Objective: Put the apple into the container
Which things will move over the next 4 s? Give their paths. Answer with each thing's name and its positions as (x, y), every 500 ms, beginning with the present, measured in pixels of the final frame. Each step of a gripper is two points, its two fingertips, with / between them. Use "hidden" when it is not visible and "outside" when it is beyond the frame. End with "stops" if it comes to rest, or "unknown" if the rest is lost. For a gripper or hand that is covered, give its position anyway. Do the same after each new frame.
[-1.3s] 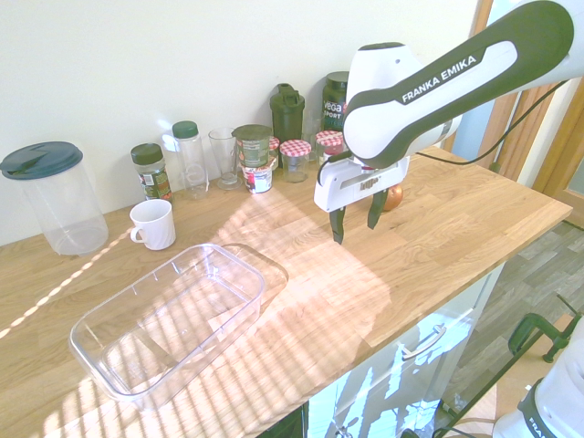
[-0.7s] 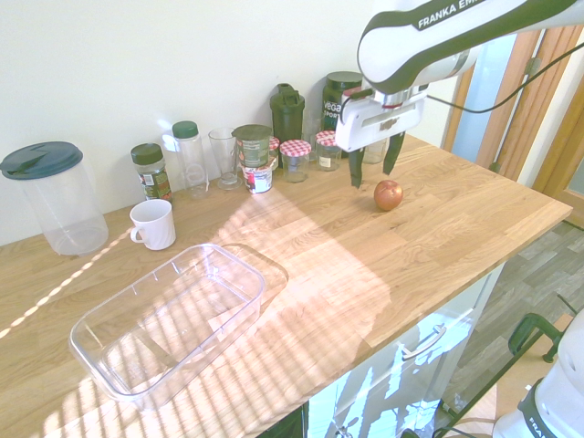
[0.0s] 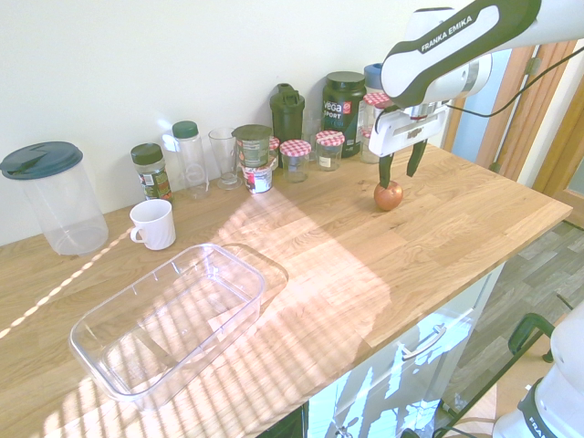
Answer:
red apple: (388, 195) (388, 195) (384, 193) (353, 178) (323, 162) (277, 219) (230, 276) (220, 292) (222, 298)
robot gripper: (384, 188)/(410, 176) (380, 196)/(404, 185) (372, 201)/(396, 190) (342, 186)/(368, 174) (312, 171)/(340, 158) (266, 231)/(293, 215) (219, 292)/(246, 271) (209, 310)/(236, 288) (202, 280)/(237, 255)

